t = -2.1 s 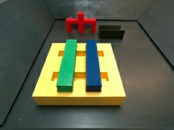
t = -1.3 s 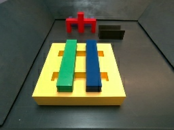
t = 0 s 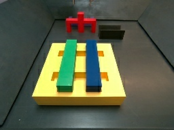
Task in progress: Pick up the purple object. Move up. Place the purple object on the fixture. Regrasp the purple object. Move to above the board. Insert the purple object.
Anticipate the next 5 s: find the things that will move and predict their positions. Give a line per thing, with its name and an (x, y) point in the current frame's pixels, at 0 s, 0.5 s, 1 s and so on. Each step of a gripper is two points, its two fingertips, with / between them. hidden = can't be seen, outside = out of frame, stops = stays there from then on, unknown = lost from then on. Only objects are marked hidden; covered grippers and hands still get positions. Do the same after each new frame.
purple three-pronged block: (81, 21) (81, 21) (81, 21) (81, 21) (81, 21) (81, 20) (80, 20) (80, 17) (80, 9) (83, 7) hidden
robot gripper: (74, 4)/(90, 5) (73, 10)/(89, 11) (73, 16)/(88, 17) (73, 21)/(88, 21) (75, 22)/(86, 22) (76, 21)/(84, 21) (76, 20)/(83, 21) (76, 18)/(83, 18) (76, 12)/(83, 12) (80, 9)/(87, 9) outside

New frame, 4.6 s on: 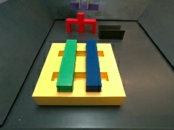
purple three-pronged block: (84, 6) hidden hidden hidden (104, 0) (110, 5) (113, 10) (115, 16) (117, 22) (118, 26) (118, 27)
robot gripper: (80, 9)/(87, 9) outside outside outside outside (111, 3)/(119, 3) (112, 8)/(121, 8) (115, 14)/(123, 14) (117, 20)/(124, 20) (117, 25)/(124, 24) (115, 21)/(128, 21)

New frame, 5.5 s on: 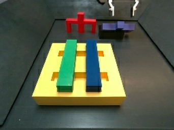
robot gripper: (113, 16)/(132, 16) (114, 15)/(133, 16) (116, 17)/(134, 18) (116, 18)/(134, 18) (113, 16)/(132, 17) (113, 18)/(131, 18) (113, 20)/(131, 21) (112, 23)/(130, 24) (112, 25)/(130, 25) (113, 26)/(129, 27) (115, 27)/(127, 27)

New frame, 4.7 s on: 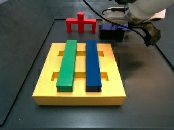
purple three-pronged block: (118, 27) (119, 27) (118, 27) (118, 26) hidden hidden hidden (86, 0) (85, 0) (83, 0) (83, 1)
robot gripper: (113, 26)/(129, 27) (116, 27)/(126, 27) (117, 27)/(124, 27) (116, 26)/(124, 26) outside outside outside outside outside outside outside

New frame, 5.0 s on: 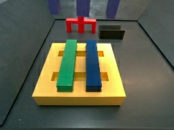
purple three-pronged block: (83, 1) (85, 18) (83, 39) (82, 44) (81, 49) (81, 54) (76, 55) (81, 59) (78, 61) (80, 62) (82, 60)
robot gripper: outside (76, 3)/(95, 4) (74, 28)/(93, 28) (73, 34)/(92, 34) (73, 40)/(91, 40) (73, 46)/(90, 46) (68, 47)/(85, 47) (74, 52)/(90, 53) (71, 53)/(87, 54) (73, 55)/(89, 56) (74, 52)/(91, 52)

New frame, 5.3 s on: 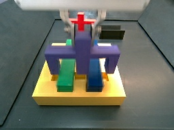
purple three-pronged block: (82, 55) (82, 54) (81, 54) (79, 55) (79, 60) (79, 64) (79, 64) (79, 64) (80, 64) (80, 66) (79, 70)
robot gripper: (74, 46)/(92, 46) (73, 46)/(91, 46) (72, 45)/(90, 45) (70, 48)/(87, 48) (70, 53)/(87, 53) (72, 57)/(88, 57) (71, 58)/(87, 58) (71, 58)/(88, 58) (72, 58)/(88, 58) (72, 59)/(88, 60) (72, 64)/(87, 64)

